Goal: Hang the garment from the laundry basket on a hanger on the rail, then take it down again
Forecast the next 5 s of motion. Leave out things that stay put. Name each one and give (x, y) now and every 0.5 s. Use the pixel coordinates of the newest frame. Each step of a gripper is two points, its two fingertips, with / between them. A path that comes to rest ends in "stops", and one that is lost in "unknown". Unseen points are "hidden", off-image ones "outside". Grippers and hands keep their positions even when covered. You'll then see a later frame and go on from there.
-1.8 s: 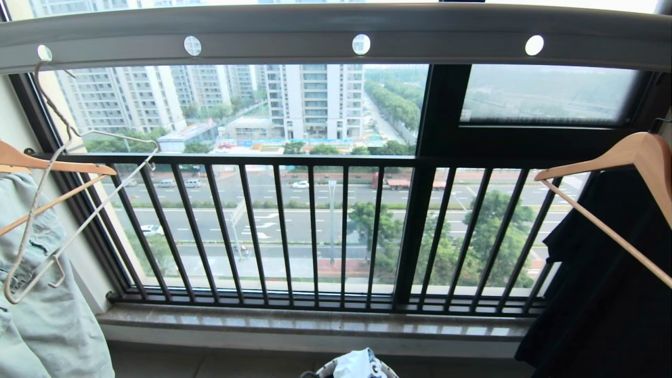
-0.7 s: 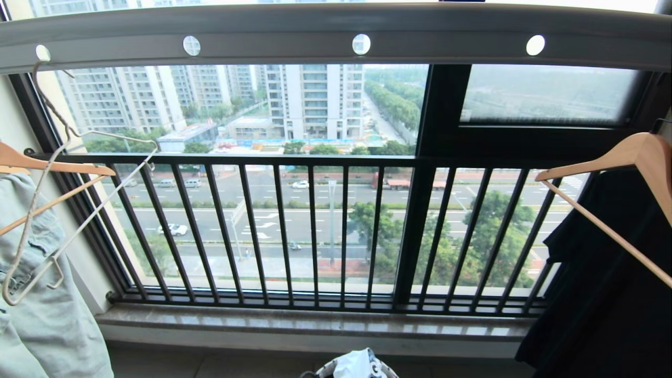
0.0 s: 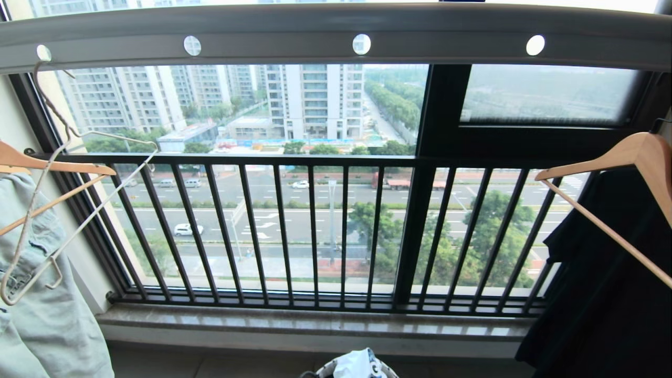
robot's left gripper: outside outside outside outside outside outside/(5, 212) outside/(82, 196) (13, 216)/(100, 204) (18, 216)/(104, 202) (32, 220)/(114, 206) (34, 221)/(110, 208)

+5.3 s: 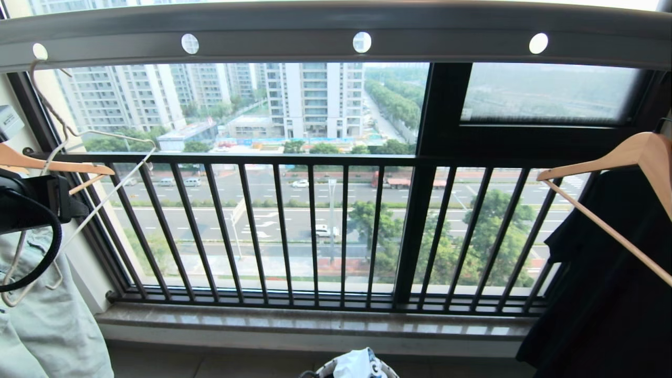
white wire hanger: (71, 181) (69, 180) (67, 177) (62, 174) (55, 168) (42, 163) (31, 169) (54, 214) (121, 259) (170, 276) (219, 292)
robot's left gripper: (51, 218)/(93, 211) (68, 215)/(74, 214) (65, 213)/(70, 212) (60, 210)/(65, 209) (52, 207)/(58, 206) (40, 201)/(46, 200) (13, 211)/(19, 210) (18, 284)/(24, 284) (94, 340)/(97, 341) (143, 343)/(145, 347) (165, 339)/(167, 343)

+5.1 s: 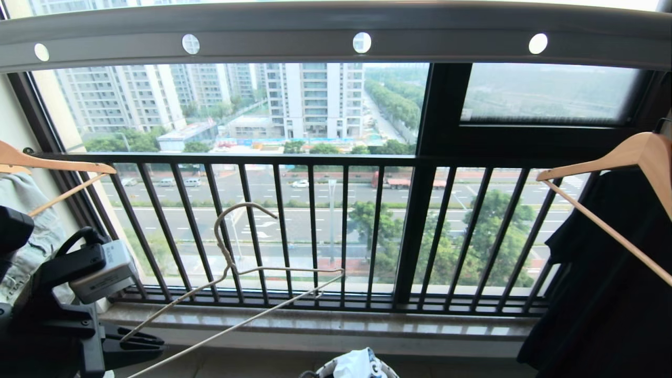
white wire hanger: (226, 294) (234, 302) (242, 309) (249, 314) (249, 311) (250, 313) (251, 314) (252, 316) stops
white T-shirt with blue print: (356, 371) (357, 369) (357, 368) (358, 366) (359, 361) (361, 355) (364, 346) (366, 337) (368, 326) (369, 319) (369, 318)
robot's left gripper: (166, 339)/(167, 343) (182, 355)/(183, 360) (183, 360)/(184, 364) (183, 359)/(184, 364) (183, 356)/(184, 361) (183, 357)/(184, 362) stops

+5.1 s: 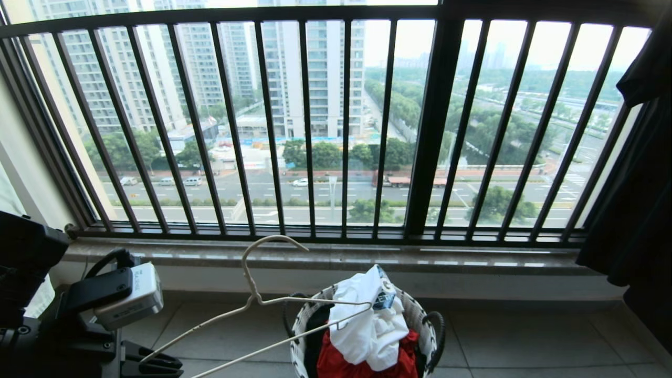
white wire hanger: (254, 319) (256, 321) (254, 319) (248, 314) (244, 309) (240, 306) (237, 299) (227, 275) (222, 253) (215, 238) (203, 233)
white T-shirt with blue print: (369, 318) (370, 315) (371, 307) (372, 299) (374, 292) (376, 286) stops
robot's left gripper: (184, 361)/(184, 366) (184, 362)/(185, 367) (183, 362)/(183, 367) (179, 360)/(179, 365) (173, 357)/(173, 363) (171, 357)/(171, 363) (168, 353)/(169, 359) (164, 342)/(165, 348) (167, 310)/(169, 314) (165, 309)/(166, 313) (149, 310)/(151, 315)

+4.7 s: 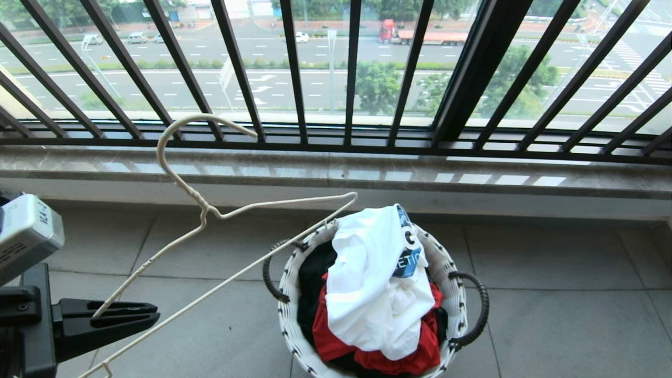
white wire hanger: (210, 235) (197, 231) (191, 224) (186, 212) (178, 196) (177, 194) (174, 190) (169, 188) (164, 186) (159, 185) (157, 185)
white T-shirt with blue print: (378, 282) (378, 282) (378, 282) (378, 282) (378, 282) (378, 282) (378, 282) (382, 283) (386, 285) (390, 286) (396, 294)
robot's left gripper: (157, 308)/(159, 313) (144, 310)/(145, 315) (141, 305)/(142, 310) (140, 291)/(142, 295) (136, 278)/(138, 282) (135, 277)/(138, 281) (134, 274)/(136, 278) (131, 272)/(134, 276) (126, 272)/(129, 276) (121, 273)/(123, 278) (115, 274)/(118, 278)
robot's right gripper: outside outside (620, 279)/(621, 278) (471, 236)/(472, 235) (408, 242)/(413, 240) (378, 242)/(408, 229) (367, 261)/(408, 245) (371, 270)/(397, 259) (388, 274)/(389, 273) (421, 290)/(423, 290) (463, 312)/(464, 311)

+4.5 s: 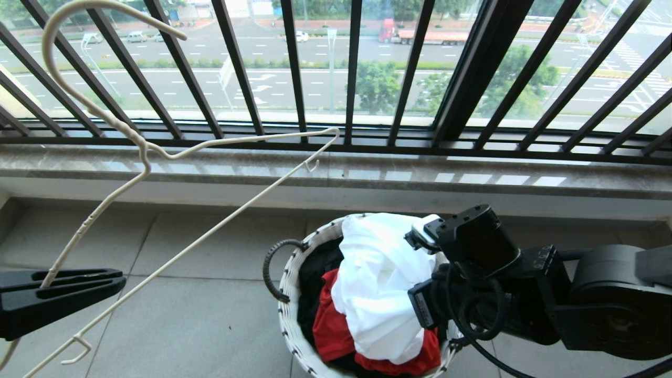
white wire hanger: (160, 185) (157, 185) (154, 185) (152, 183) (153, 184) (155, 184) (155, 182) (149, 173) (152, 171) (163, 176) (159, 173)
white T-shirt with blue print: (390, 286) (395, 294) (401, 302) (403, 307) stops
robot's right gripper: (418, 288)/(419, 288) (461, 309)/(462, 308) (449, 348)/(450, 347) outside/(437, 374) (428, 376)/(461, 337) (434, 344)/(481, 300) (447, 269)/(497, 239) (436, 236)/(438, 235) (399, 248)/(415, 237) (362, 266)/(392, 237) (362, 269)/(395, 233)

